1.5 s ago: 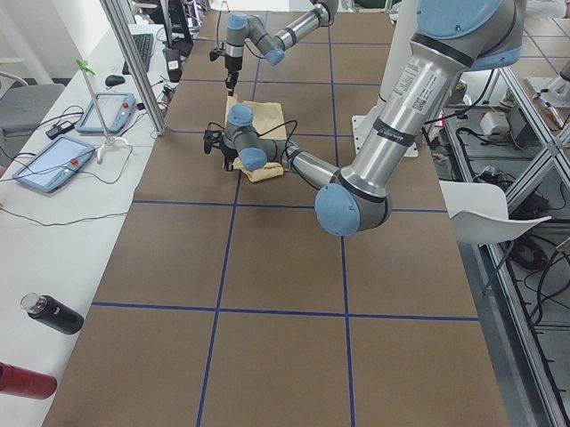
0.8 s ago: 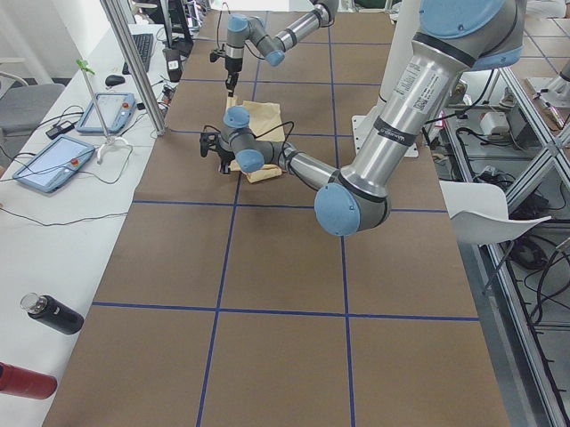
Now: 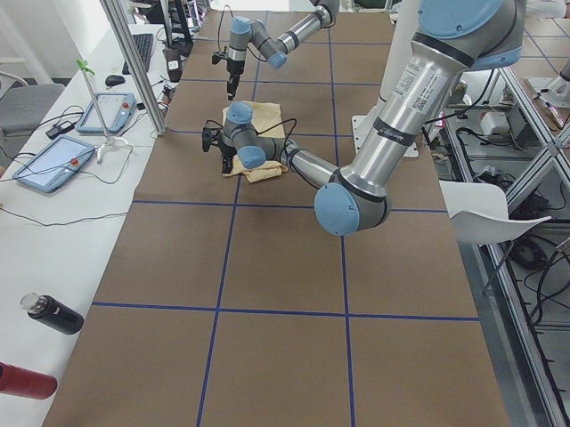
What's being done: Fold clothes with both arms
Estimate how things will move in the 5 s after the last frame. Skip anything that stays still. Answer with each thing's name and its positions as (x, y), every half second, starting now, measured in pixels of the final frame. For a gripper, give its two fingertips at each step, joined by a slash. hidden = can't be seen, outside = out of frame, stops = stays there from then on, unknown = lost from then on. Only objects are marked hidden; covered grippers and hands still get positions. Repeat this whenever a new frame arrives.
pale yellow shirt: (255, 141) (255, 141) (255, 141) (255, 141) (255, 141) (255, 140) (257, 139) (272, 130) (292, 119) (304, 115) (312, 113)
robot's left gripper: (224, 172)/(224, 158) (225, 172)/(225, 152) (229, 166)/(229, 146) (229, 163)/(230, 143) (231, 162)/(232, 142) (233, 163)/(234, 144) (234, 163)/(235, 143) (236, 165)/(237, 145) (238, 170)/(238, 150) (239, 169)/(240, 149) (269, 156)/(268, 136)
robot's right gripper: (231, 100)/(233, 97) (233, 99)/(237, 92) (253, 99)/(256, 93) (268, 104)/(272, 97) (273, 108)/(276, 102) (274, 108)/(275, 107) (279, 104)/(279, 104) (303, 93)/(303, 93) (338, 94)/(338, 94) (359, 93)/(359, 93) (330, 89)/(335, 85)

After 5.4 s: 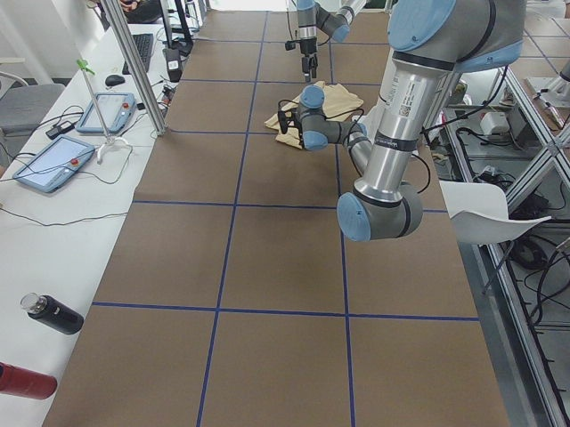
pale yellow shirt: (312, 113) (312, 113) (312, 113) (312, 113) (312, 113) (312, 113) (311, 113) (307, 115) (303, 117) (294, 120) (282, 124)
robot's left gripper: (305, 143)/(300, 124) (317, 144)/(310, 127) (317, 148)/(310, 131) (315, 147)/(309, 132) (314, 148)/(308, 135) (312, 148)/(308, 139) (309, 143)/(309, 143) (297, 142)/(297, 142) (278, 142)/(277, 141) (259, 142)/(259, 141) (238, 142)/(237, 142)

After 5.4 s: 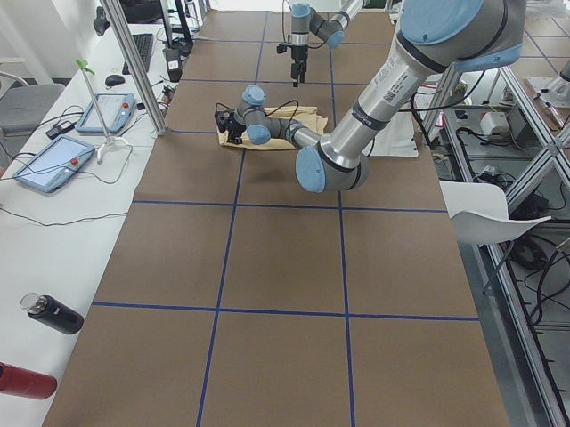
robot's left gripper: (229, 141)/(229, 141) (229, 143)/(226, 131) (241, 148)/(238, 128) (277, 150)/(271, 131) (311, 149)/(303, 131) (321, 148)/(313, 132) (321, 148)/(315, 134) (318, 142)/(317, 141) stops
robot's right gripper: (296, 88)/(301, 83) (294, 88)/(300, 84) (294, 90)/(299, 86) (295, 93)/(300, 89) (295, 93)/(300, 89) (294, 92)/(299, 89) (293, 92)/(298, 88) (293, 92)/(298, 88) (295, 93)/(300, 89) (299, 102)/(307, 95) (311, 113)/(319, 104)

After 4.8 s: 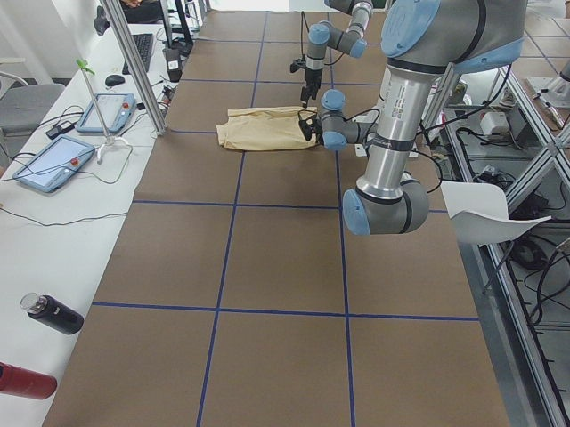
robot's right gripper: (305, 108)/(313, 100) (313, 114)/(320, 105) (313, 117)/(320, 107) (313, 119)/(320, 109) (313, 119)/(319, 110) (314, 118)/(317, 114) (316, 116)/(316, 116) (315, 116)/(315, 116) (312, 118)/(315, 113) (310, 119)/(317, 109) (310, 122)/(317, 112)

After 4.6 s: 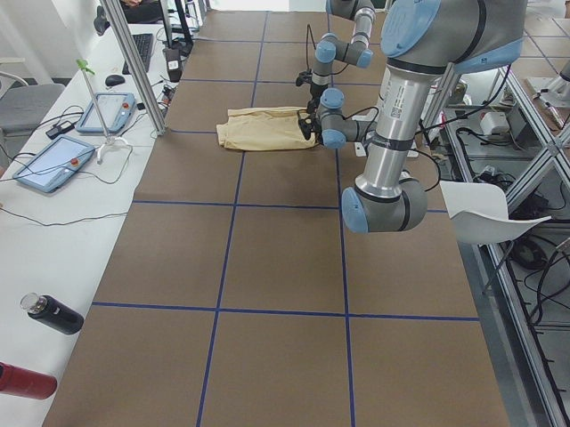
robot's left gripper: (316, 141)/(316, 141) (316, 141)/(316, 141) (316, 141)/(316, 141) (316, 141)/(316, 141) (316, 141)/(316, 141) (316, 141)/(316, 141) (316, 141)/(315, 141) (316, 141)/(315, 141) (317, 139)/(317, 138) (329, 135)/(328, 135) (336, 133)/(336, 133)
robot's right gripper: (310, 119)/(317, 109) (310, 122)/(317, 112) (310, 122)/(317, 113) (310, 122)/(317, 113) (311, 122)/(316, 115) (311, 122)/(316, 116) (311, 121)/(315, 116) (312, 117)/(313, 117) (314, 112)/(314, 112) (320, 111)/(320, 111) (326, 110)/(326, 109)

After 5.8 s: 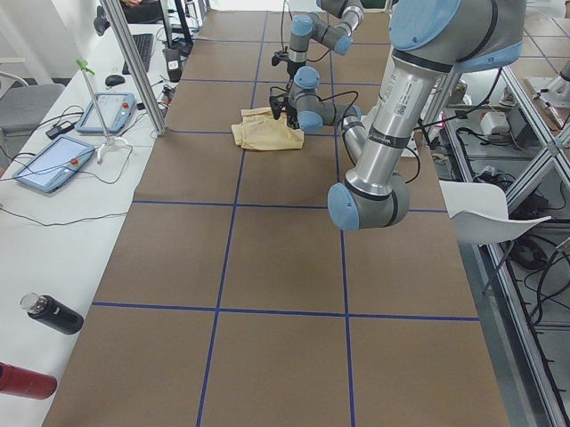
pale yellow shirt: (269, 128) (264, 129) (259, 129) (255, 130) stops
robot's left gripper: (285, 125)/(285, 125) (256, 132)/(256, 131) (246, 135)/(246, 134) (241, 135)/(241, 134) (233, 135)/(233, 135) (232, 139)/(232, 139) (232, 139)/(232, 137) (234, 144)/(232, 125) (233, 154)/(232, 134) stops
robot's right gripper: (289, 100)/(290, 100) (258, 106)/(258, 106) (245, 109)/(246, 109) (243, 111)/(243, 111) (241, 111)/(241, 110) (238, 113)/(238, 112) (236, 114)/(237, 112) (234, 113)/(239, 104) (248, 123)/(252, 112) (252, 129)/(253, 117) (241, 133)/(242, 120)

